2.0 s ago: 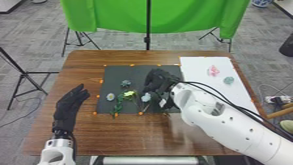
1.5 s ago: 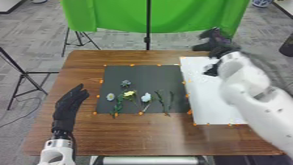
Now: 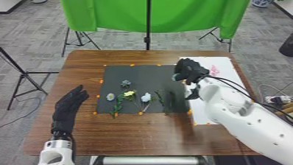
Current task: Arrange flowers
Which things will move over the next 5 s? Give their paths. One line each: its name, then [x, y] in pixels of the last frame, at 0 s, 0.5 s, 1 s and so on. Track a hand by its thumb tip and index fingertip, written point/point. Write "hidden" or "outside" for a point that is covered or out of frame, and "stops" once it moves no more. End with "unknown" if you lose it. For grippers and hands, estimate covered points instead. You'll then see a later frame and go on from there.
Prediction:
teal flower: [177, 77] [165, 85] [161, 91] [156, 94] [156, 94] [157, 93] [158, 92] [158, 92] [158, 92] [159, 87] [159, 86]
right robot hand: [174, 78]/[176, 72] [164, 86]/[165, 80] [165, 85]/[170, 78] [176, 68]/[185, 70] [156, 80]/[159, 86] [151, 88]/[155, 92] [151, 89]/[155, 92] [151, 89]/[155, 92] [150, 89]/[155, 92] [156, 82]/[161, 86] [154, 80]/[162, 83]

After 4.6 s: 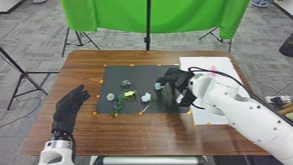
pink flower: [213, 71] [213, 71] [213, 71] [213, 71] hidden [213, 71] [212, 73] [203, 75] [184, 99] [181, 103] [181, 103]
right robot hand: [157, 81]/[162, 85] [154, 80]/[162, 82] [146, 84]/[153, 88] [153, 84]/[160, 88] [157, 74]/[163, 77] [199, 71]/[207, 69] [207, 75]/[212, 74] [200, 78]/[202, 74] [180, 99]/[184, 94] [174, 96]/[182, 91] [209, 66]/[207, 70]

